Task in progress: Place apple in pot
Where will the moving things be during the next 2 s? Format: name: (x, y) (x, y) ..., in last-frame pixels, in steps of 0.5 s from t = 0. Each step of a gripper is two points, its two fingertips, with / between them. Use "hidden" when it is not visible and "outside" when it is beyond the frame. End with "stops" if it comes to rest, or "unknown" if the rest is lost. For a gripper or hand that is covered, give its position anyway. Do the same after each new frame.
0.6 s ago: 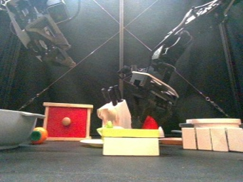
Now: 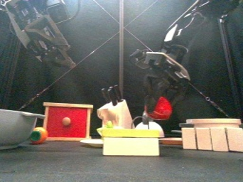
red toy apple: (159, 109) (194, 101) (210, 108) (209, 112) (208, 115)
right gripper: (149, 112)/(167, 109) (186, 105)/(196, 102) (202, 112)/(210, 108) (201, 113)/(211, 110) (200, 114)/(213, 112)

